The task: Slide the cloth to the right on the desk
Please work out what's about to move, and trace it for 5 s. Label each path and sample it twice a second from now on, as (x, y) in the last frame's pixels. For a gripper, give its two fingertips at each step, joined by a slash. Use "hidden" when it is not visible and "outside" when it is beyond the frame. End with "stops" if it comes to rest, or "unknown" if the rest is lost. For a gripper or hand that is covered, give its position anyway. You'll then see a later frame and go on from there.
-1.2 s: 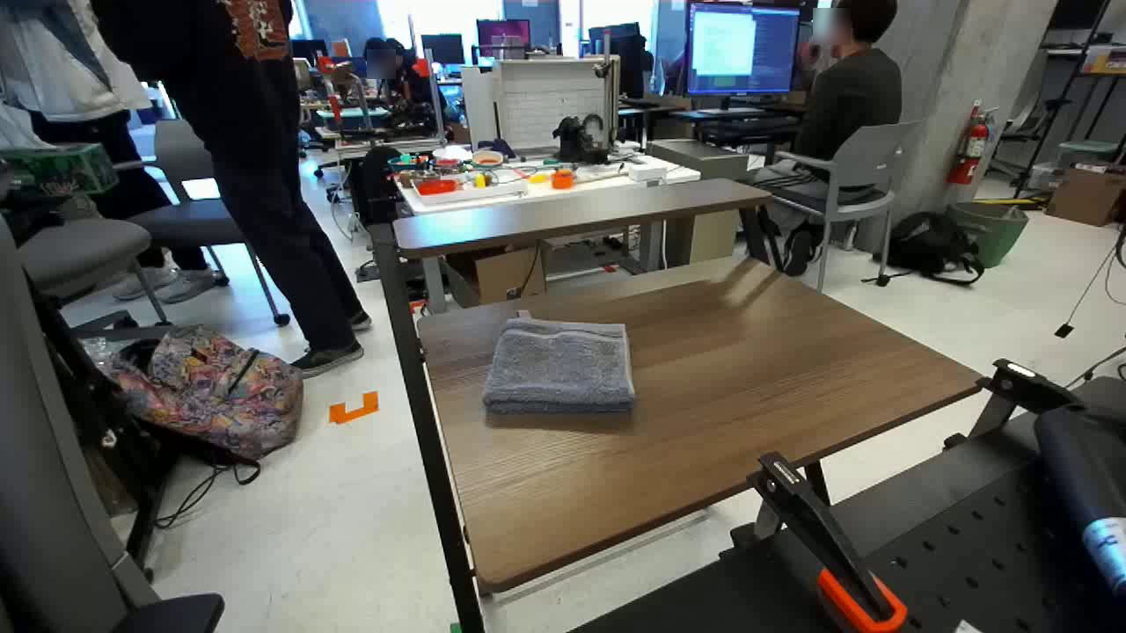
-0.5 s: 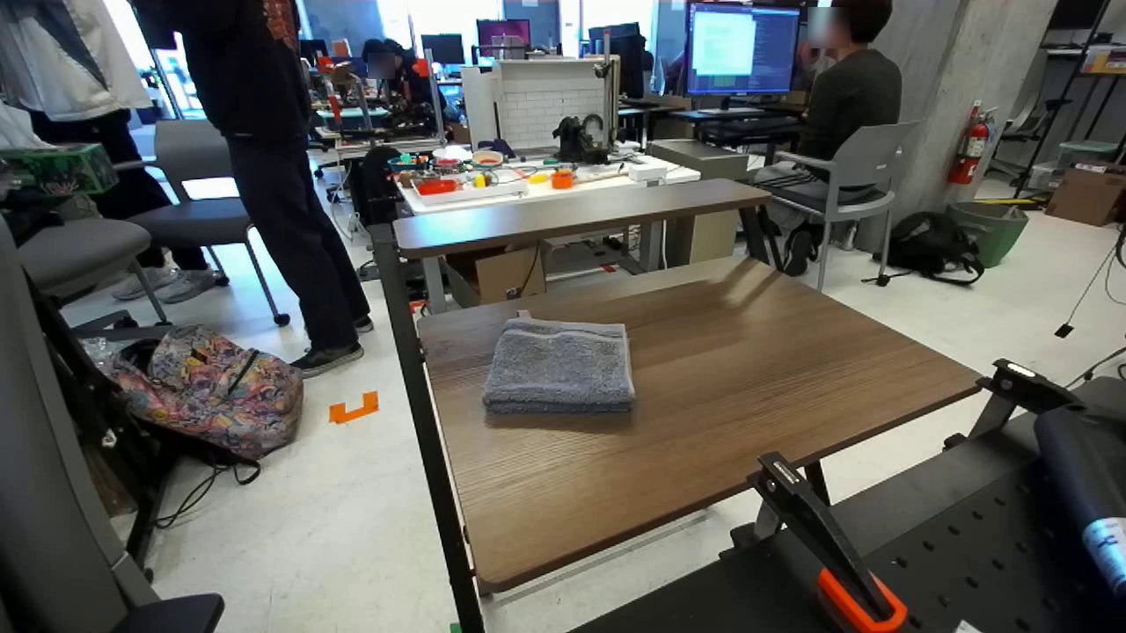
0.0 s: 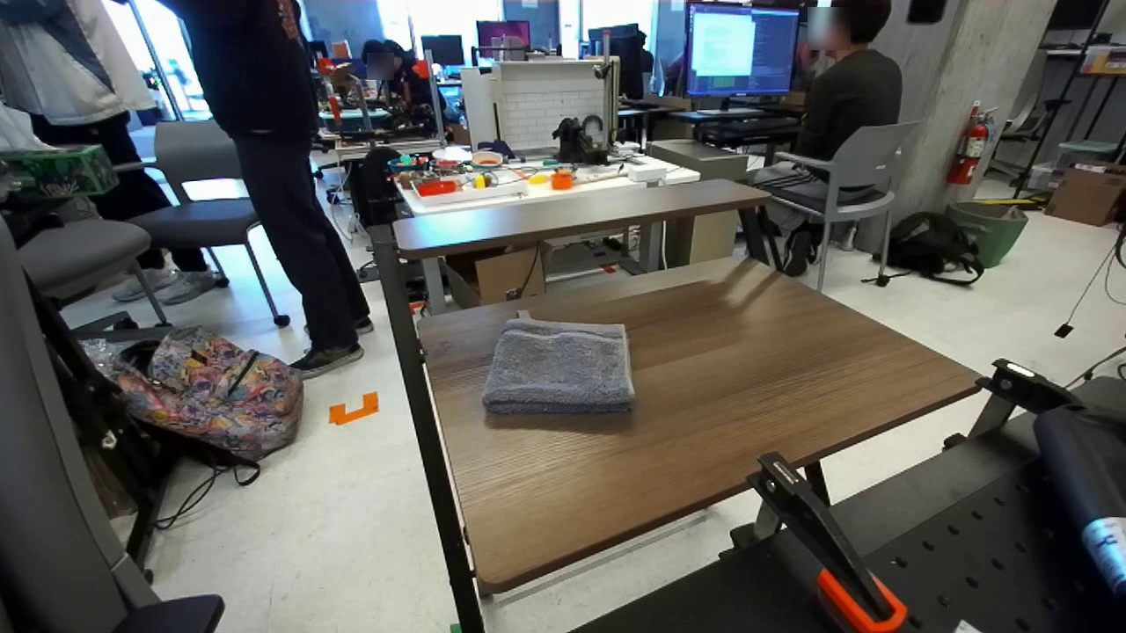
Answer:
folded gray cloth: (560, 366) (560, 366) (560, 366) (560, 366) (560, 366) (560, 366) (579, 359) (615, 347) (686, 332) (709, 326) (709, 325)
gripper: outside/(932, 20) (815, 178)/(735, 207) (689, 277)/(615, 304) (629, 323)/(561, 349) (610, 345)/(545, 369) (607, 345)/(545, 368) (617, 342)/(557, 366) (657, 327)/(599, 352) (726, 312)/(670, 332) (762, 302)/(705, 317) (744, 281)/(691, 295)

